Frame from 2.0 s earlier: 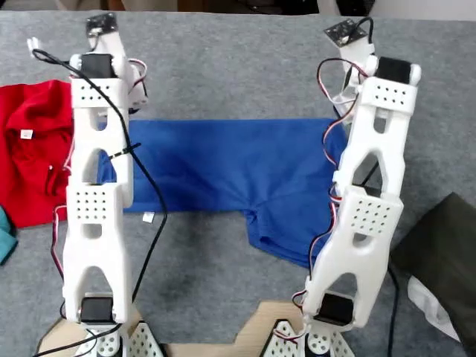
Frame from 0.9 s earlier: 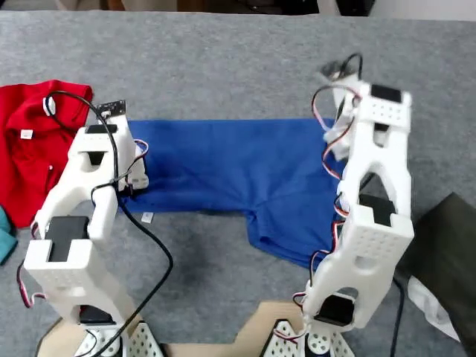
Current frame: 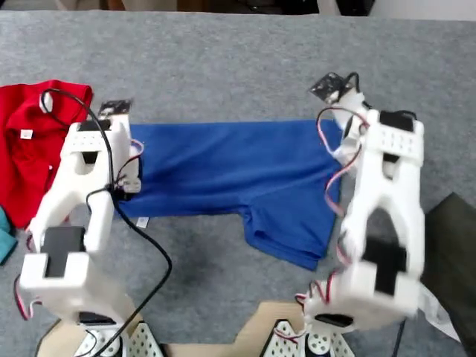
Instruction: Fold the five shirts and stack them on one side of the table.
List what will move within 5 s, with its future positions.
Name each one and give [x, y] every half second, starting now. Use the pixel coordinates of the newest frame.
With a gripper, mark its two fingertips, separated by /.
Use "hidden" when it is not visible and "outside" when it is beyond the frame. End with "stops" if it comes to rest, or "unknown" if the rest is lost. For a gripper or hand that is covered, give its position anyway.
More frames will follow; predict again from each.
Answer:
blue shirt: [228, 179] [228, 179] [228, 179] [228, 180] [228, 179] [223, 173] [218, 167] stops
left gripper: [125, 198]/[118, 199] [130, 188]/[111, 195] [111, 199]/[100, 204] [105, 203]/[98, 207] [105, 204]/[99, 208] [105, 204]/[99, 208] [105, 204]/[99, 208] [105, 204]/[99, 208] [99, 176]/[85, 186] [100, 141]/[79, 153] [116, 158]/[92, 161]
right gripper: [345, 161]/[351, 165] [303, 217]/[313, 226] [284, 252]/[298, 254] [282, 256]/[294, 256] [285, 251]/[291, 252] [285, 210]/[291, 212] [285, 170]/[291, 172] [286, 155]/[295, 155] [308, 161]/[319, 161] [326, 169]/[335, 171] [332, 171]/[339, 173]

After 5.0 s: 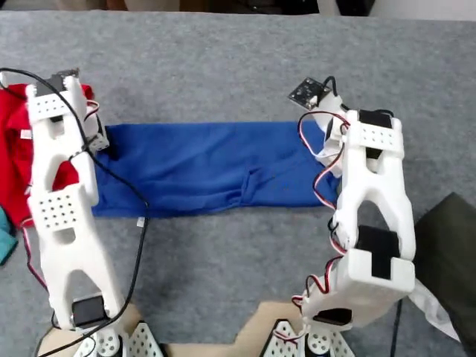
blue shirt: [216, 167] [221, 167] [226, 166] [237, 166] [259, 165] [277, 163] [279, 163] stops
left gripper: [116, 158]/[92, 161] [128, 148]/[111, 151] [139, 139]/[129, 140] [167, 123]/[161, 125] [234, 124]/[228, 125] [289, 120]/[282, 123] [300, 100]/[285, 110] [310, 80]/[288, 98] [238, 117]/[228, 121] [196, 126]/[188, 130] [179, 129]/[173, 134]
right gripper: [332, 171]/[339, 173] [350, 155]/[358, 157] [369, 139]/[376, 141] [408, 120]/[415, 122] [429, 124]/[436, 125] [447, 127]/[455, 128] [452, 128]/[459, 129] [456, 128]/[464, 130] [346, 125]/[354, 126] [294, 136]/[305, 135] [280, 141]/[288, 141]

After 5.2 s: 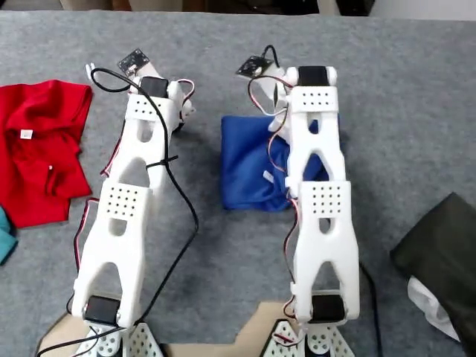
left gripper: [179, 129]/[173, 134] [179, 129]/[173, 134] [179, 129]/[173, 134] [194, 129]/[188, 133] [231, 128]/[225, 131] [243, 130]/[237, 133] [241, 121]/[230, 128] [236, 116]/[219, 126] [223, 134]/[212, 137] [233, 133]/[217, 139] [234, 140]/[228, 141]
right gripper: [285, 141]/[290, 143] [309, 151]/[314, 152] [343, 181]/[348, 184] [355, 196]/[361, 198] [336, 186]/[343, 188] [333, 186]/[339, 188] [337, 187]/[343, 189] [333, 169]/[347, 172] [328, 158]/[344, 161] [326, 171]/[339, 174] [330, 165]/[336, 167]

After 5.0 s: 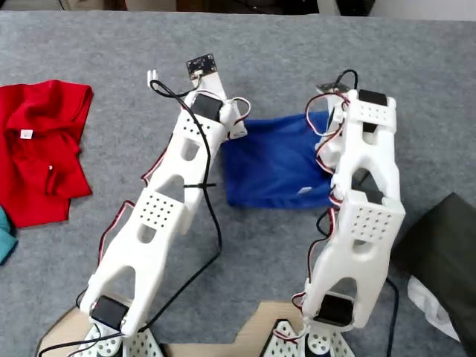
blue shirt: [287, 160] [294, 164] [360, 184] [425, 205] [427, 223] [418, 222] [414, 215] [413, 210] stops
left gripper: [234, 140]/[228, 141] [246, 144]/[240, 145] [314, 166]/[308, 168] [382, 189]/[376, 191] [400, 203]/[394, 206] [424, 193]/[408, 208] [396, 158]/[378, 178] [372, 145]/[355, 164] [367, 144]/[351, 161] stops
right gripper: [330, 165]/[336, 167] [341, 165]/[347, 167] outside outside outside outside outside [467, 238]/[475, 244] outside outside outside

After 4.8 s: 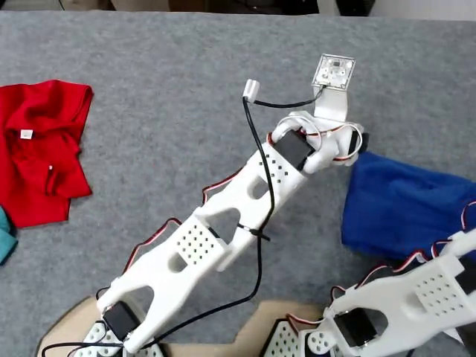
right gripper: outside outside outside [466, 251]/[474, 256] [465, 257]/[473, 262] [455, 257]/[463, 262] [447, 256]/[455, 261] [453, 236]/[460, 240] [452, 241]/[460, 246] [450, 245]/[457, 250] [447, 248]/[454, 253]

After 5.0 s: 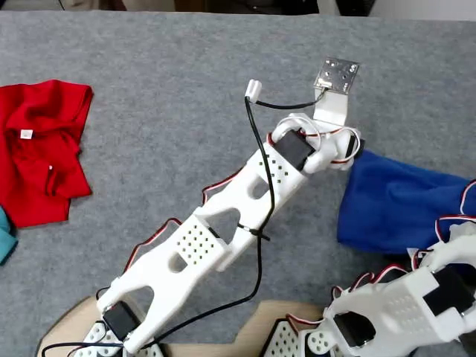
blue shirt: [409, 209] [409, 208] [409, 208] [413, 211] [421, 218] [439, 236] [440, 239] stops
red shirt: [41, 151] [41, 151] [41, 151] [41, 151] [41, 151] [41, 151] [41, 151] [41, 151] [41, 151] [42, 145] [99, 133]
left gripper: [363, 150]/[348, 164] [363, 150]/[348, 164] [363, 150]/[348, 164] [363, 150]/[348, 164] [363, 150]/[348, 165] [362, 151]/[347, 166] [358, 140]/[342, 156] [267, 94]/[249, 113] [86, 94]/[67, 111] [35, 145]/[24, 154] [118, 128]/[111, 131]
right gripper: [447, 248]/[454, 253] [445, 245]/[451, 248] [445, 245]/[451, 248] [452, 253]/[458, 256] [460, 267]/[466, 271] [469, 294]/[475, 298] [469, 297]/[475, 300] outside [415, 169]/[427, 172] [347, 152]/[362, 155] [353, 148]/[369, 152]

